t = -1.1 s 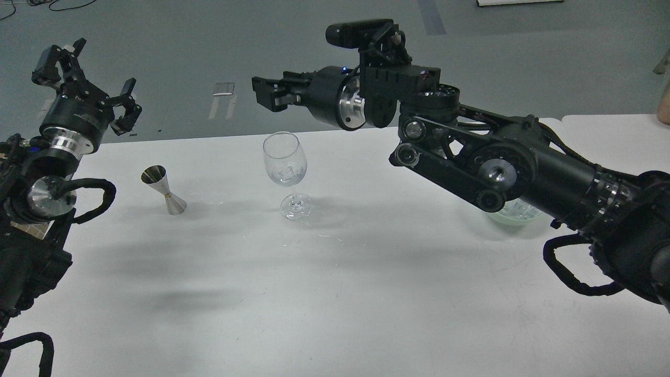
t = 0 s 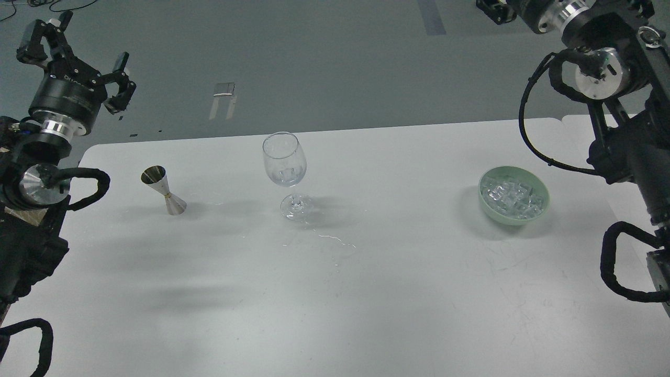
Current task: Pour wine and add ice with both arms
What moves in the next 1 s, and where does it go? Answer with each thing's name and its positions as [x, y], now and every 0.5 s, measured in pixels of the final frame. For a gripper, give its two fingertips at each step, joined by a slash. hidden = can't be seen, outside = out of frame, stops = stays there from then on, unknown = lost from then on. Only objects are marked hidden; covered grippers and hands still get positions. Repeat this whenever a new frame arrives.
robot's left gripper: [67, 12]/[120, 49] [78, 13]/[131, 49] [135, 40]/[178, 75]
robot's right gripper: outside outside/[485, 0] outside/[450, 29]

